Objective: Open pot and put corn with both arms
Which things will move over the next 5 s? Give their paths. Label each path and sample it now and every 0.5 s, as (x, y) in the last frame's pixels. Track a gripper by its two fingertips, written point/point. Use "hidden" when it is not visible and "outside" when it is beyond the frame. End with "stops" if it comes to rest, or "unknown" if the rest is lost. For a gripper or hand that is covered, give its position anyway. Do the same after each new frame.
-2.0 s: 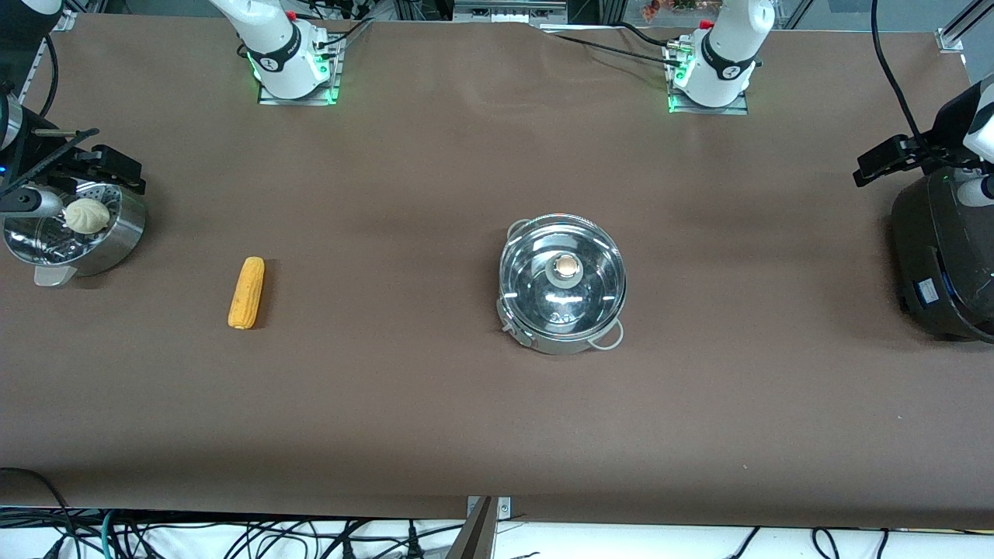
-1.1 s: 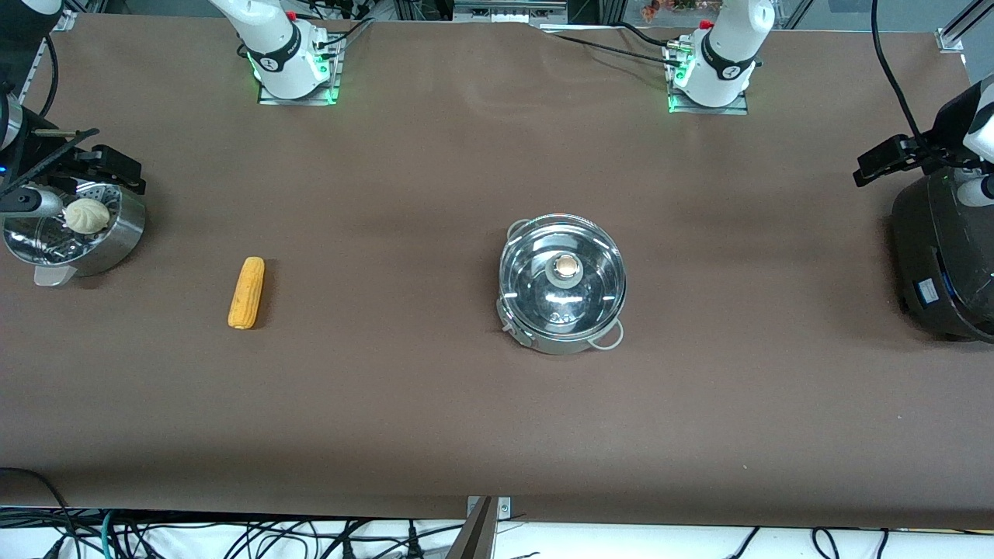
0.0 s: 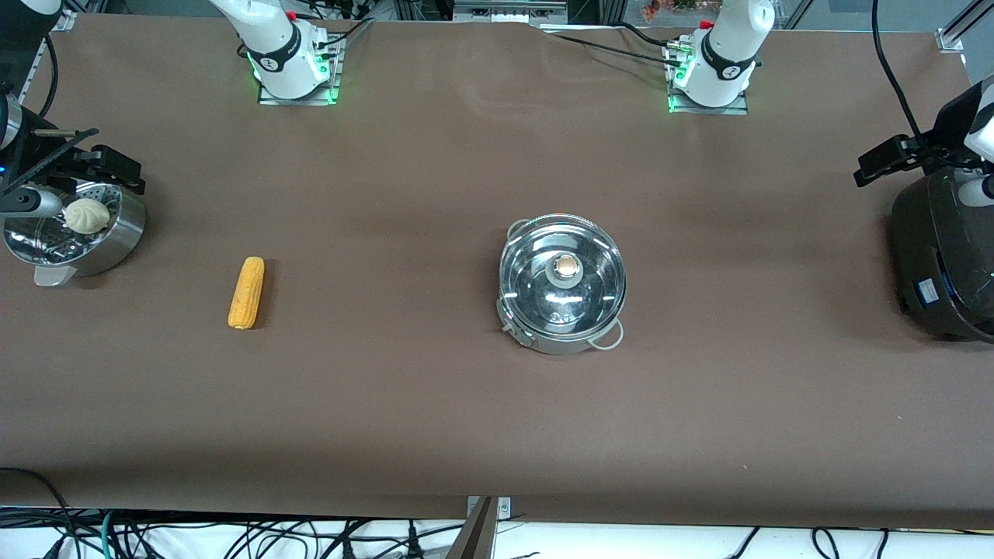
yellow corn cob: (245, 292) (245, 292) (245, 292) (245, 292) (245, 292) (245, 292) (245, 292) (245, 292) (245, 292) (237, 291) (225, 284)
robot's left gripper: (859, 179)/(922, 169) (858, 185)/(920, 174) (867, 184)/(931, 173) (809, 208)/(866, 200) (793, 221)/(850, 212) (792, 221)/(848, 212) (745, 238)/(799, 233) (643, 243)/(695, 245) (574, 259)/(622, 257) (539, 261)/(584, 257) (546, 267)/(575, 265)
robot's right gripper: (77, 189)/(140, 189) (73, 193)/(135, 194) (110, 219)/(167, 219) (160, 283)/(209, 281) (207, 308)/(249, 307) (215, 303)/(256, 303) (222, 299)/(262, 298) (227, 296)/(266, 296) (235, 296)/(254, 295) (234, 294)/(250, 293) (214, 289)/(229, 288)

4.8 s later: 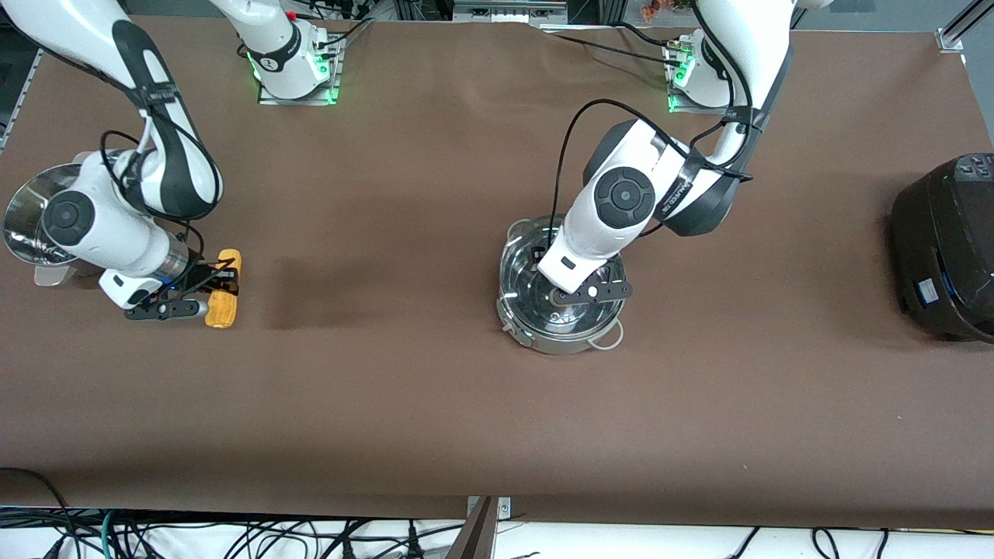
yellow corn cob: (224, 289) (229, 274) (282, 262) (368, 254) (449, 255) (523, 266) (558, 277) (563, 286) stops
glass pot lid with knob: (564, 276) (563, 275) (592, 274) (643, 273) (689, 273) (731, 277) (747, 278) stops
robot's left gripper: (541, 267)/(581, 263) (549, 269)/(575, 266) (551, 269)/(576, 267) (599, 259)/(626, 256) (713, 263)/(740, 265) (754, 276)/(777, 282) (745, 268)/(766, 273) (746, 270)/(769, 274) (747, 263)/(788, 272) (812, 242)/(864, 250) (870, 172)/(928, 171)
robot's right gripper: (218, 292)/(233, 291) (216, 278)/(233, 275) (271, 264)/(289, 262) (347, 258)/(364, 257) (460, 250)/(477, 251) (525, 267)/(542, 267) (551, 279)/(568, 278) (557, 287)/(573, 287) (554, 289)/(569, 288) (553, 289)/(569, 289) (544, 282)/(583, 281)

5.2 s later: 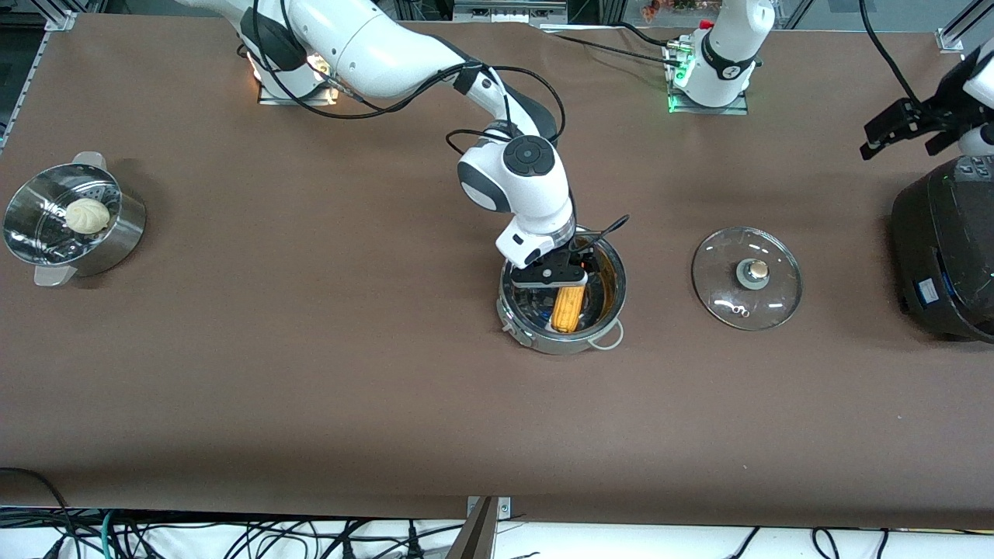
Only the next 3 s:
robot's left gripper: (865, 153)/(926, 149) (850, 153)/(912, 141) (840, 171)/(901, 155) (840, 173)/(902, 157) (843, 173)/(905, 156) (852, 175)/(914, 156) (854, 174)/(915, 156)
robot's right gripper: (540, 281)/(584, 280) (493, 277)/(542, 274) (302, 281)/(359, 281) (121, 275)/(182, 276) (32, 267)/(96, 272) (50, 161)/(115, 166) (83, 164)/(142, 169)

